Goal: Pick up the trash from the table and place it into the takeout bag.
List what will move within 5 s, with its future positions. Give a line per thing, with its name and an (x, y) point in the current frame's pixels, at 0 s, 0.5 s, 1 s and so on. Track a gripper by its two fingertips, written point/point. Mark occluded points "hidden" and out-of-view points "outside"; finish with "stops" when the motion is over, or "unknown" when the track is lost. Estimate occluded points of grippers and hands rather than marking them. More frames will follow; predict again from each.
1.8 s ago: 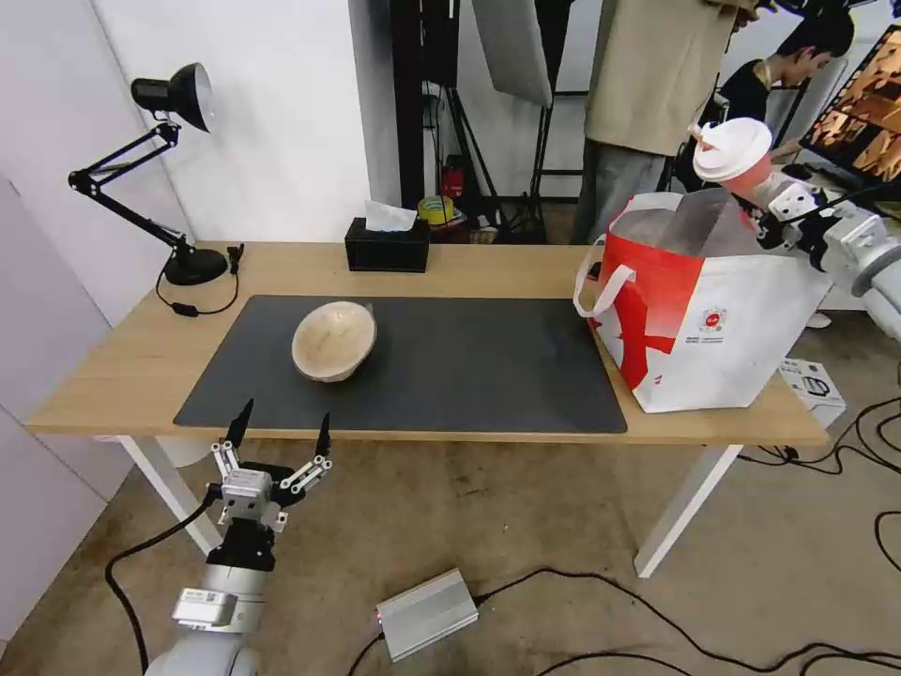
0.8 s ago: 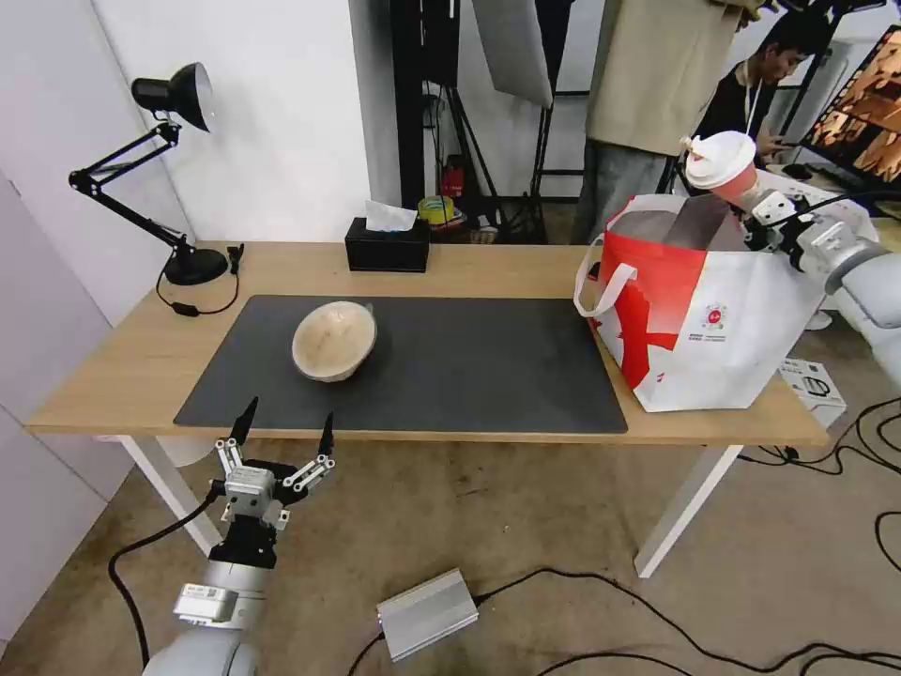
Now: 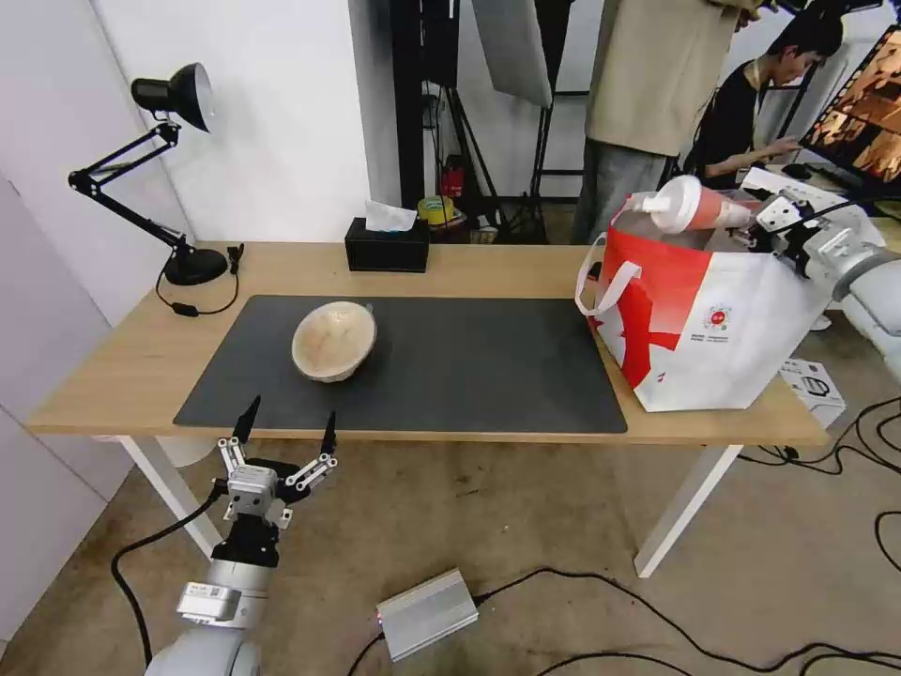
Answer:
robot's left gripper: (256, 402)/(335, 416) (253, 401)/(332, 415) (252, 399)/(332, 413) (247, 394)/(328, 410) (240, 391)/(323, 407) (225, 386)/(313, 401) (225, 384)/(313, 399) (234, 386)/(320, 400) (248, 386)/(330, 402) stops
robot's right gripper: (751, 187)/(720, 215) (764, 170)/(707, 221) (765, 159)/(706, 213) (779, 131)/(711, 190) (770, 103)/(691, 162) (726, 120)/(646, 169) (691, 174)/(612, 209) (685, 247)/(604, 271) (683, 285)/(601, 307) (660, 327)/(579, 350) (636, 368)/(559, 394)

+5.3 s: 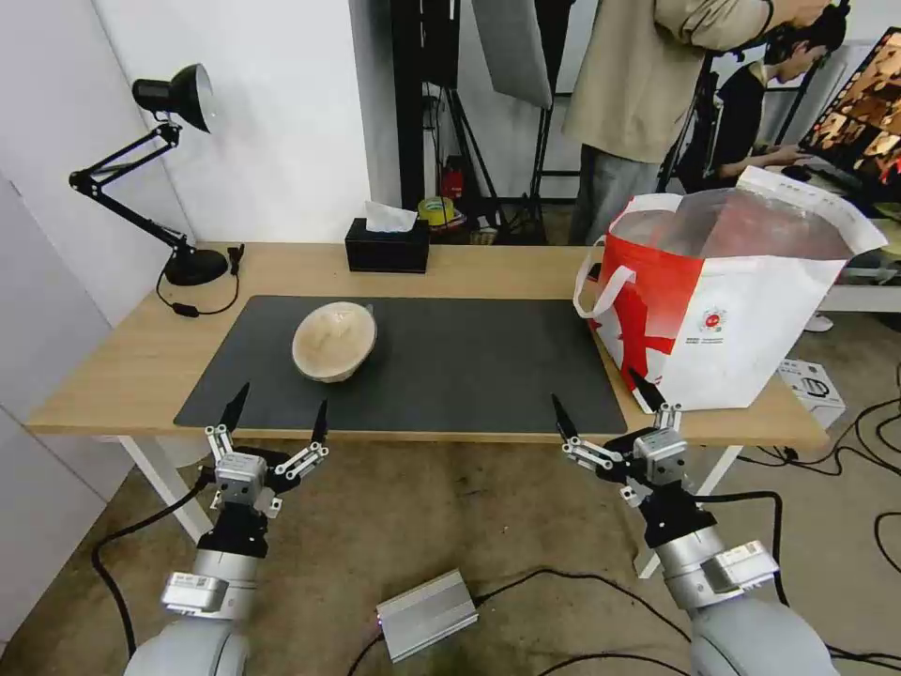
robot's left gripper: (245, 389)/(326, 404) (246, 390)/(327, 405) (248, 390)/(328, 404) (261, 371)/(337, 393) (278, 342)/(345, 376) (293, 325)/(352, 368) (319, 318)/(371, 361) (331, 323)/(371, 372) (330, 319)/(364, 370) (322, 321)/(354, 370) (329, 326)/(357, 376)

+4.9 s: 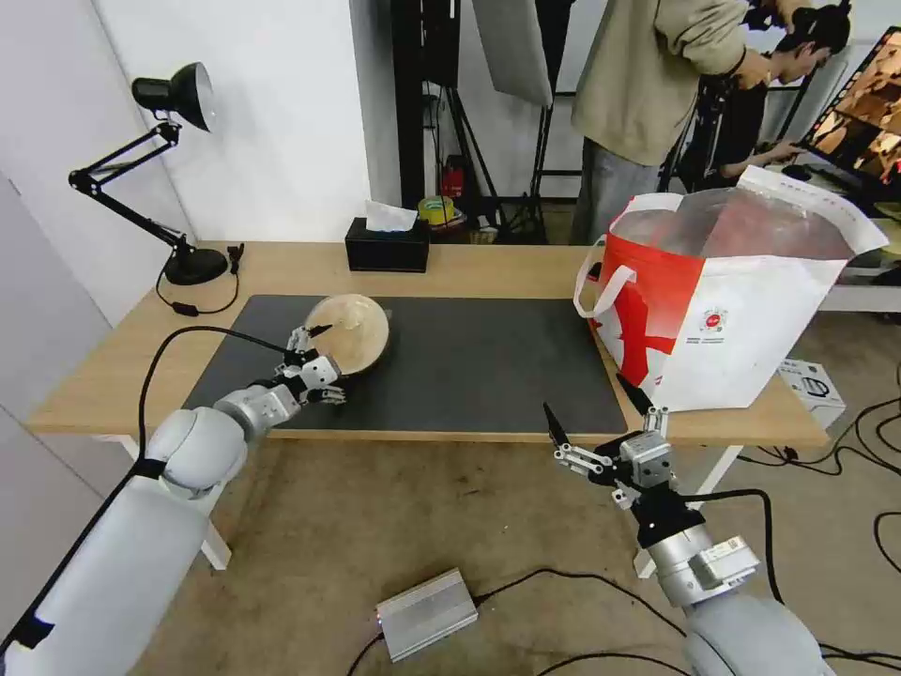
beige takeout bowl: (346, 335) (340, 334) (334, 332) (336, 332) (338, 332) (338, 332) (336, 332) (335, 332) (322, 325) (321, 323) (316, 298)
robot's left gripper: (327, 326)/(357, 375) (332, 328)/(360, 378) (322, 328)/(352, 377) (316, 335)/(347, 384) (310, 337)/(341, 385) (298, 331)/(330, 377) (311, 323)/(342, 369) (323, 329)/(343, 359) (333, 344)/(336, 349) (337, 347)/(337, 348) (333, 330)/(334, 331)

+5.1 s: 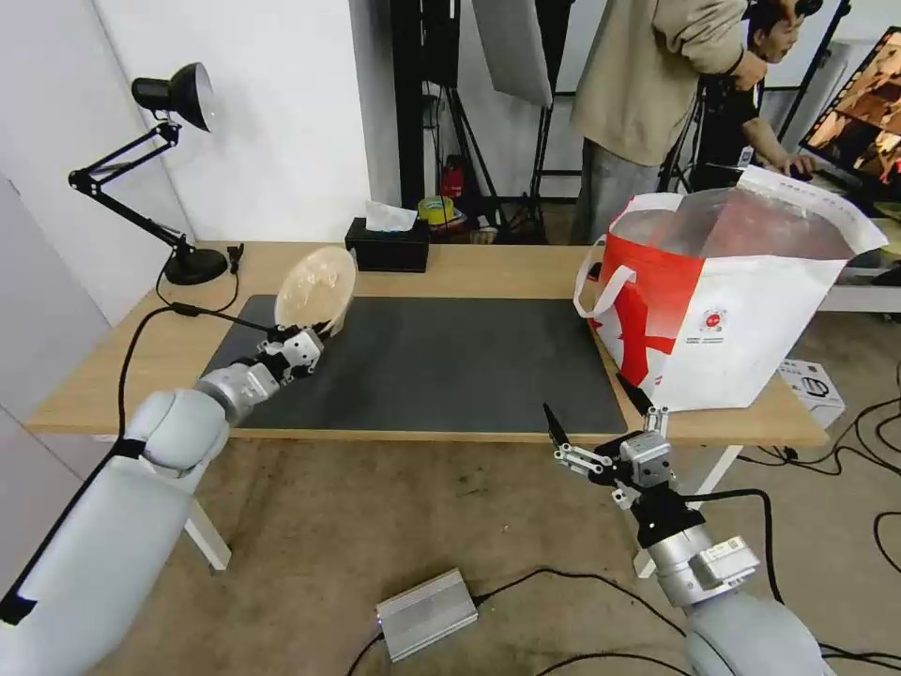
beige takeout bowl: (315, 293) (344, 246) (405, 189) (483, 138) (538, 106) (584, 98) (635, 98) (646, 130) (646, 175) (652, 189) (661, 188)
robot's left gripper: (332, 323)/(332, 323) (360, 277)/(360, 277) (417, 215)/(417, 215) (501, 175)/(501, 176) (548, 144)/(548, 145) (588, 143)/(588, 143) (641, 146)/(641, 146) (637, 182)/(637, 183) (634, 216)/(634, 217) (637, 230)/(636, 231) (642, 229)/(642, 230)

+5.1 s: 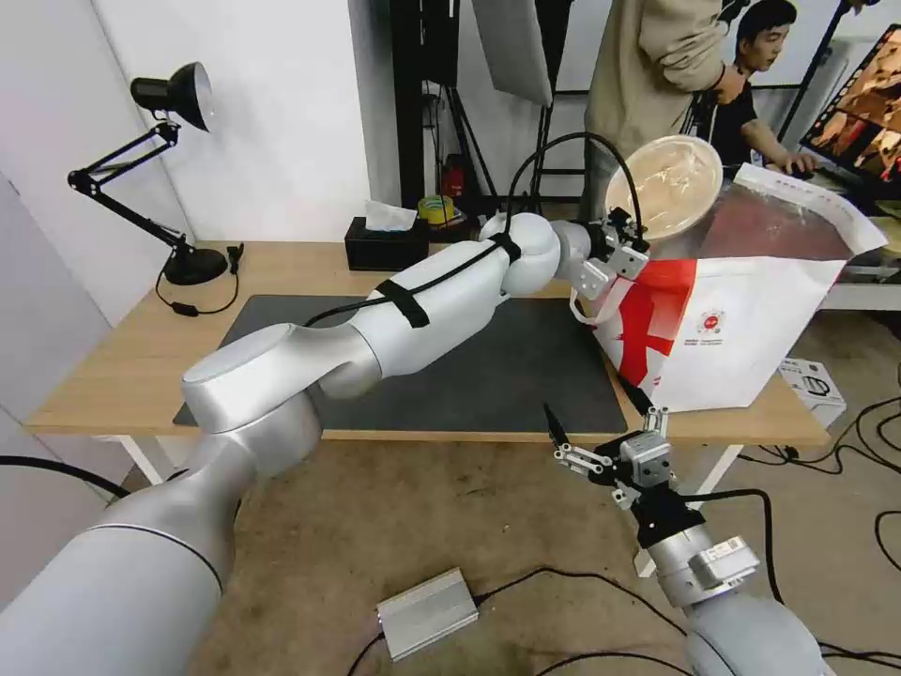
beige takeout bowl: (663, 187) (660, 197) (655, 203) (668, 233) (668, 269) (667, 285) (675, 289) stops
robot's left gripper: (642, 230)/(642, 230) (637, 236)/(637, 237) (630, 240)/(629, 240) (640, 230)/(622, 249) (653, 215)/(611, 257) (659, 202)/(614, 250) (663, 174)/(621, 231) (618, 109)/(603, 184) (513, 91)/(547, 155) (443, 107)/(502, 148) (342, 133)/(411, 171)

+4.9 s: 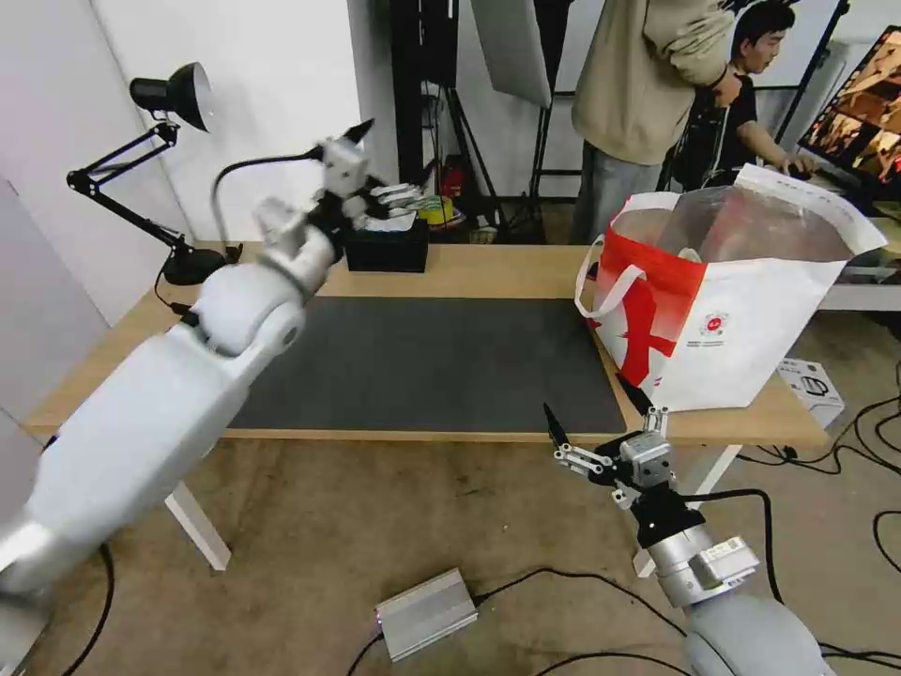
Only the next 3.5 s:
robot's left gripper: (368, 123)/(434, 163) (282, 201)/(359, 231) (248, 281)/(331, 304) (278, 345)/(360, 367) (293, 381)/(371, 403) (284, 393)/(361, 414) (281, 401)/(357, 421) (281, 403)/(356, 422)

